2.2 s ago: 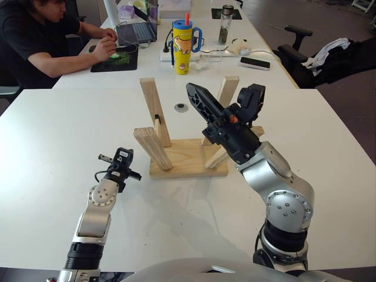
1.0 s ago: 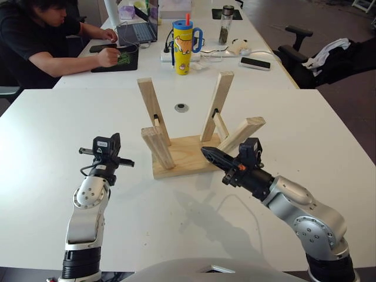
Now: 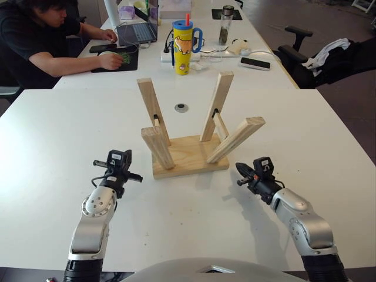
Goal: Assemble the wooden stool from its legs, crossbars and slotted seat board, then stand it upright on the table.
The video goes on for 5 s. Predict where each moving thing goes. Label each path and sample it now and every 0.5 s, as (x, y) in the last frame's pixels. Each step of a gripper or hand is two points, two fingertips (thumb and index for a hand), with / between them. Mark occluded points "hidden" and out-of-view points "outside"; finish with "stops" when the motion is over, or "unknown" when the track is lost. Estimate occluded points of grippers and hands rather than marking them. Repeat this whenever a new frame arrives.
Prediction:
wooden stool: (190, 132) (189, 132) (189, 132) (190, 133) (190, 126) (188, 128) (186, 130) (187, 136) (184, 139) stops
left gripper: (128, 150)/(130, 150) (140, 164)/(143, 164) (148, 169)/(150, 170) (149, 169)/(151, 170) (147, 164)/(149, 166) (143, 156)/(145, 158) (139, 147)/(141, 150) (141, 155)/(142, 157) (122, 157)/(130, 165) (117, 170)/(122, 181) (129, 163)/(133, 178)
right gripper: (236, 164)/(237, 163) (231, 159)/(233, 157) (226, 159)/(227, 157) (227, 162)/(229, 161) (230, 159)/(231, 157) (231, 154)/(232, 152) (231, 149)/(233, 147) (236, 152)/(239, 148) (230, 169)/(239, 164) (240, 172)/(248, 162) (229, 171)/(237, 156)

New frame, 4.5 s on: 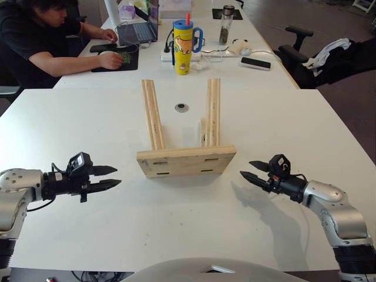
wooden stool: (184, 139) (184, 139) (184, 139) (183, 139) (182, 142) (186, 150) (189, 159) (194, 157) (197, 155) stops
left gripper: (117, 170)/(122, 181) (129, 163)/(133, 178) (139, 157)/(145, 177) (143, 153)/(149, 172) (143, 153)/(150, 163) (139, 147)/(146, 152) (135, 141)/(142, 141) (137, 137)/(137, 125) (124, 149)/(120, 137) (94, 218)/(91, 229) (132, 240)/(129, 254)
right gripper: (240, 172)/(248, 162) (229, 171)/(237, 156) (222, 167)/(232, 148) (219, 165)/(228, 152) (220, 165)/(227, 154) (236, 155)/(243, 150) (252, 145)/(258, 146) (258, 138)/(258, 147) (264, 167)/(265, 172) (253, 243)/(256, 242) (216, 240)/(218, 239)
hand on the right: (109, 39)/(115, 41) (109, 39)/(114, 41) (106, 40)/(112, 41) (99, 44)/(107, 43) (106, 39)/(112, 40) (105, 40)/(112, 41) (105, 41)/(112, 43) (105, 42)/(112, 43) (105, 43)/(113, 43) stops

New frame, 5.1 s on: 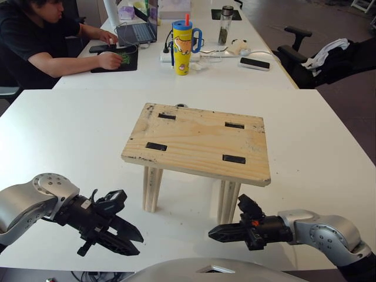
wooden stool: (197, 155) (197, 116) (196, 109) (197, 109) (198, 109) (197, 109) (193, 104) (185, 94) (174, 86) (169, 81) (169, 81)
left gripper: (143, 241)/(140, 253) (186, 194)/(187, 196) (187, 186)/(188, 188) (193, 193)/(194, 194) (201, 192)/(203, 194) (216, 171)/(217, 173) (207, 136)/(208, 138) (184, 126)/(186, 128) (168, 118)/(170, 119) (150, 107)/(152, 109) (134, 104)/(136, 104)
right gripper: (208, 235)/(209, 233) (209, 187)/(209, 186) (208, 186)/(209, 185) (204, 185)/(205, 183) (207, 183)/(207, 181) (216, 177)/(216, 175) (222, 171)/(223, 170) (219, 170)/(220, 168) (215, 167)/(216, 165) (213, 150)/(214, 148) (226, 123)/(228, 121)
hand on the left: (116, 56)/(122, 58) (114, 56)/(120, 57) (113, 55)/(119, 56) (112, 52)/(117, 52) (109, 46)/(114, 45) (108, 47)/(114, 46) (106, 51)/(112, 52) stops
hand on the right: (107, 43)/(114, 43) (107, 40)/(114, 40) (82, 36)/(89, 38) outside outside outside outside outside outside outside outside

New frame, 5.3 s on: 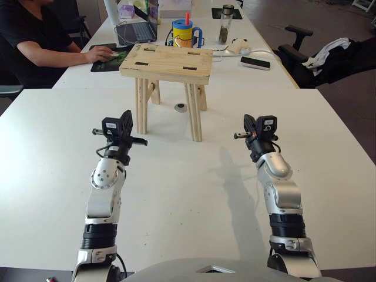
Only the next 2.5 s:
left gripper: (128, 110)/(130, 110) (136, 107)/(138, 107) (135, 109)/(137, 109) (133, 110)/(136, 111) (136, 102)/(138, 102) (133, 97)/(135, 98)
right gripper: (244, 115)/(247, 115) (237, 119)/(240, 118) (239, 120)/(241, 119) (240, 120)/(242, 120) (243, 109)/(245, 108) (238, 107)/(240, 107)
hand on the left: (108, 52)/(115, 53) (109, 52)/(116, 53) (105, 49)/(111, 49) (101, 46)/(107, 46) (74, 29)/(81, 25) (69, 49)/(77, 50)

